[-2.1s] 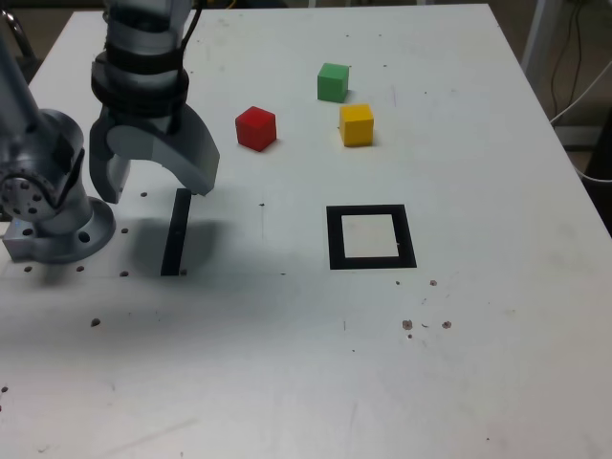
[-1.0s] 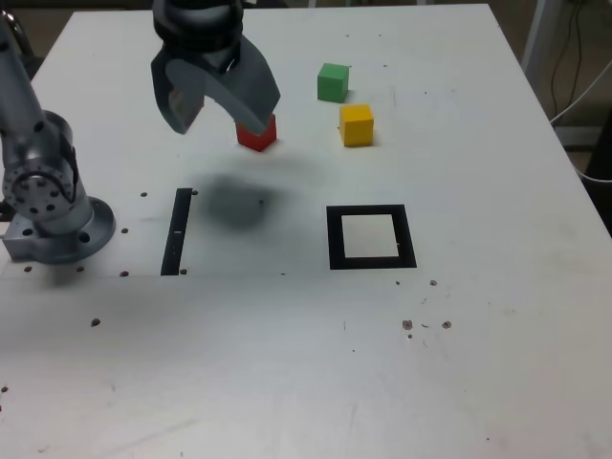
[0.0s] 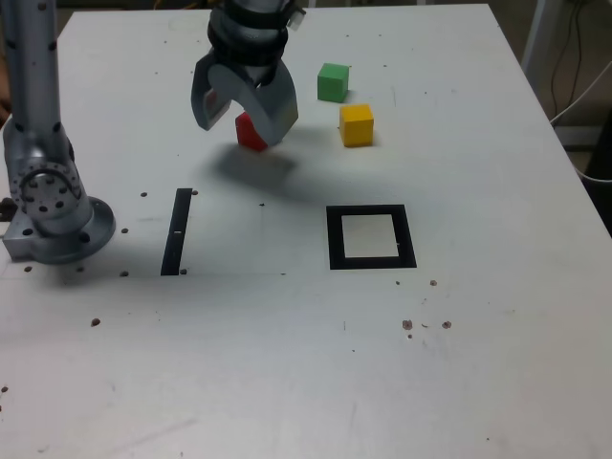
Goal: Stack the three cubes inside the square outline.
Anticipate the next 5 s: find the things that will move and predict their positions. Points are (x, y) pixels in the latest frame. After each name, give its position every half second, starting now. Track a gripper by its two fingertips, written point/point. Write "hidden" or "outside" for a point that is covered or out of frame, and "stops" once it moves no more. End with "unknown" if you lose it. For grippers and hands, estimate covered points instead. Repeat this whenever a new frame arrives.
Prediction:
red cube: (256, 128) (256, 128) (256, 128) (253, 128) (254, 126) (271, 143) (297, 173) (322, 203) (341, 217) (356, 221) (368, 224)
gripper: (277, 158)/(218, 122) (282, 151)/(225, 120) (270, 155)/(221, 129) (260, 151)/(225, 133) (266, 151)/(239, 139) (273, 143)/(248, 135) (309, 181)/(279, 174) (343, 237)/(309, 232) (373, 242)/(340, 239) (372, 239)/(341, 234) (382, 246)/(351, 242)

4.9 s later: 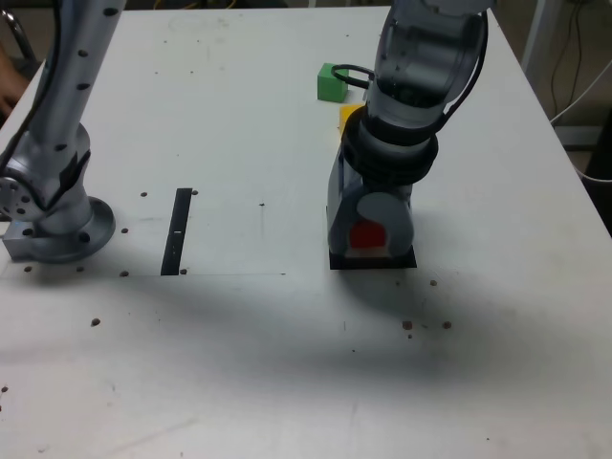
gripper: (381, 247)/(350, 242) (397, 249)/(351, 243) (423, 249)/(343, 237) (424, 200)/(337, 193) (403, 110)/(323, 110) (392, 114)/(324, 110) (388, 134)/(329, 129) (376, 132)/(340, 130) (364, 136)/(343, 134) (355, 127)/(343, 127) (355, 147)/(339, 145)

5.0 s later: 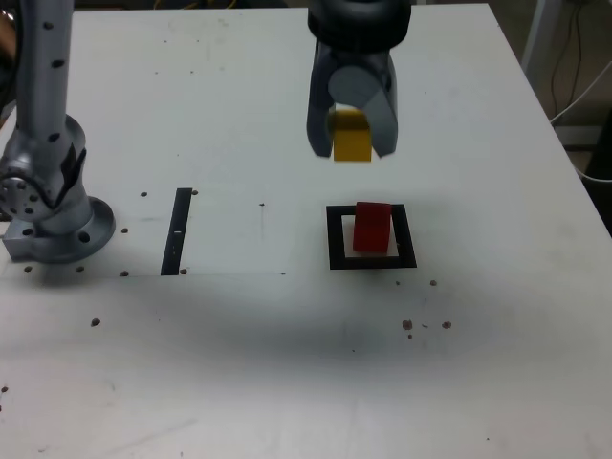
yellow cube: (351, 135) (355, 179) (364, 197) (369, 199) (373, 202) (368, 200) stops
gripper: (355, 147)/(339, 145) (358, 192)/(342, 189) (366, 210)/(350, 207) (370, 215)/(352, 212) (377, 217)/(358, 214) (426, 224)/(348, 210) (431, 196)/(343, 186) (433, 175)/(344, 168) (397, 90)/(314, 87) (365, 48)/(299, 49) (355, 65)/(296, 60)

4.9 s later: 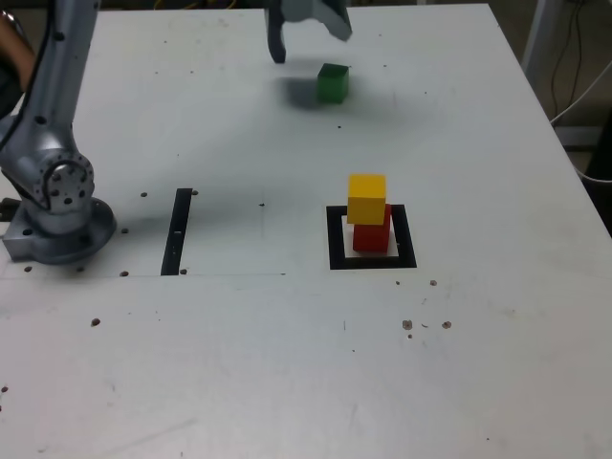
green cube: (333, 82) (333, 82) (333, 82) (335, 83) (336, 69) (345, 71) (348, 100) (346, 133) (351, 153) (356, 158) (367, 167)
gripper: (346, 56)/(286, 54) (373, 87)/(315, 75) (355, 95)/(316, 86) (350, 103)/(325, 98) (346, 98)/(330, 95) (355, 74)/(334, 71) (365, 141)/(342, 136) (355, 171)/(330, 166) (359, 183)/(334, 177) (363, 186)/(339, 181) (375, 196)/(351, 191)

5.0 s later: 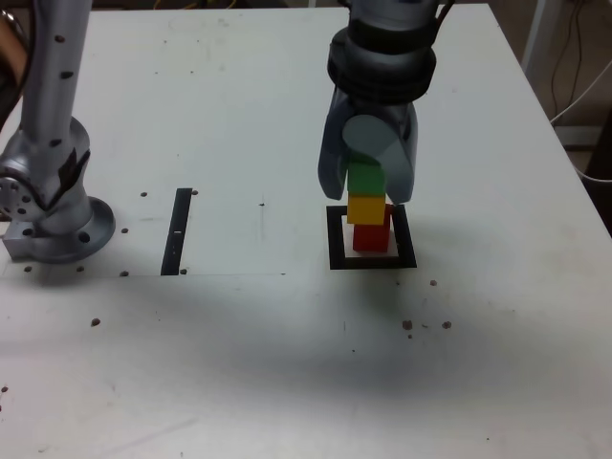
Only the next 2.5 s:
gripper: (375, 196)/(351, 191) (422, 213)/(348, 195) (437, 202)/(346, 181) (395, 162)/(300, 145) (308, 127)/(212, 114) (261, 218)/(176, 200)

